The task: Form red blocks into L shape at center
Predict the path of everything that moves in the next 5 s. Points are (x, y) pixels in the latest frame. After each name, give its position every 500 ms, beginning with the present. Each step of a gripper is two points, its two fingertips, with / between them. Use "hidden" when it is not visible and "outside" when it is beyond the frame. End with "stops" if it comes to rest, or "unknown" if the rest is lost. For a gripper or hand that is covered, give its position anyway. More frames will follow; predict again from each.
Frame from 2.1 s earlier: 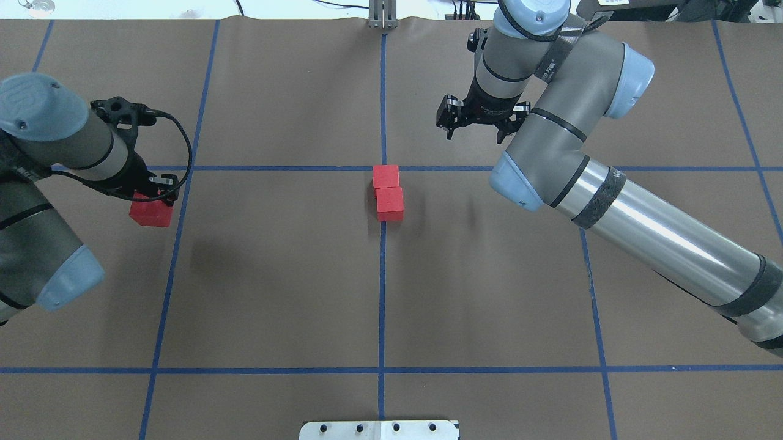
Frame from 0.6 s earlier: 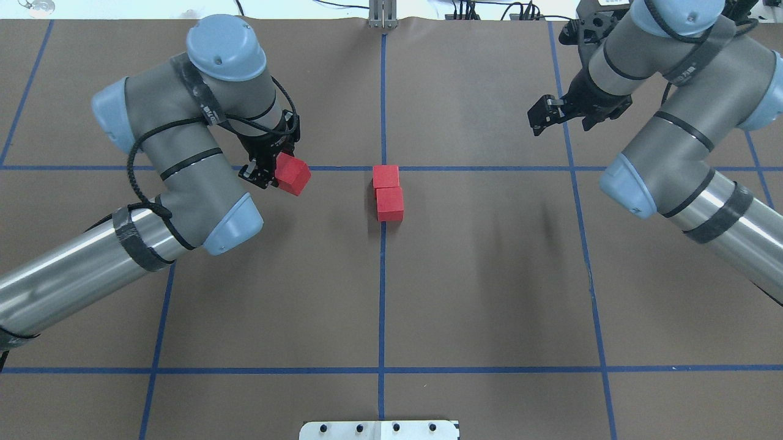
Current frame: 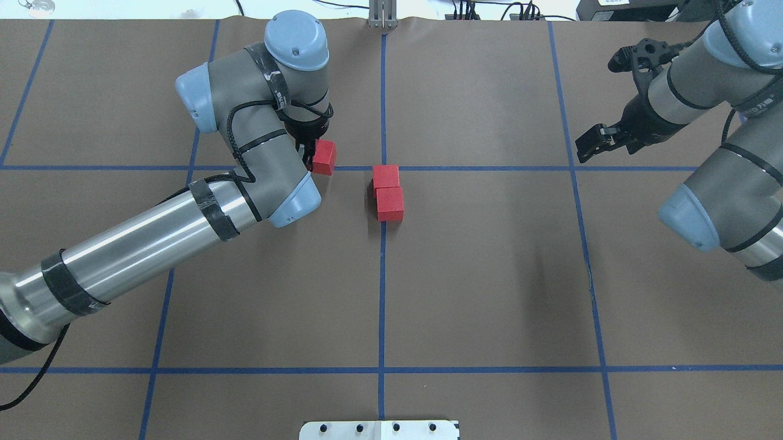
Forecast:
red block: (322, 156) (334, 164) (342, 169) (345, 169) (353, 173) (355, 176) (356, 180) (358, 182) stops
robot's left gripper: (307, 168)/(314, 146) (321, 175)/(323, 152) (333, 183)/(333, 161) (336, 184)/(334, 162) (344, 187)/(343, 164) (346, 190)/(346, 167) (349, 195)/(348, 173) stops
robot's right gripper: (580, 157)/(625, 149) (594, 166)/(638, 157) stops

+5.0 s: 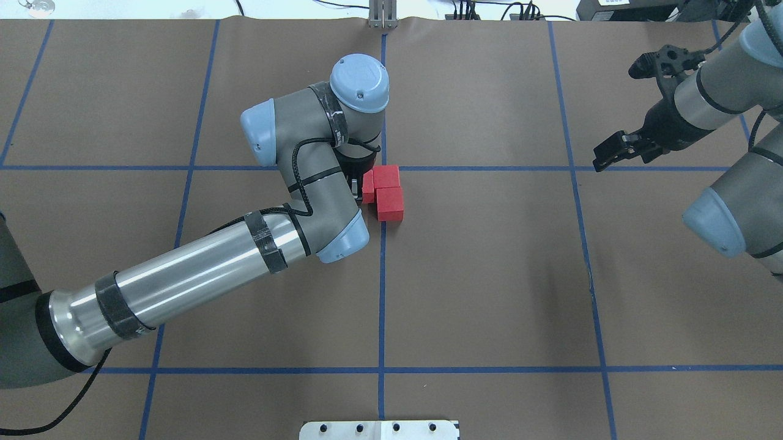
robot's left gripper: (351, 200)/(351, 177) (351, 199)/(350, 177) (351, 199)/(351, 176) (351, 200)/(351, 175) (351, 203)/(351, 170) (346, 194)/(345, 154) (306, 154)/(317, 113) (193, 146)/(233, 116) (4, 121)/(65, 122) outside outside
robot's right gripper: (597, 167)/(641, 159) (597, 167)/(641, 159) (597, 168)/(641, 159) (597, 168)/(641, 159) (597, 168)/(641, 159) (595, 166)/(638, 158) (609, 140)/(654, 134) (662, 112)/(710, 110) (699, 109)/(750, 108) (764, 119)/outside outside

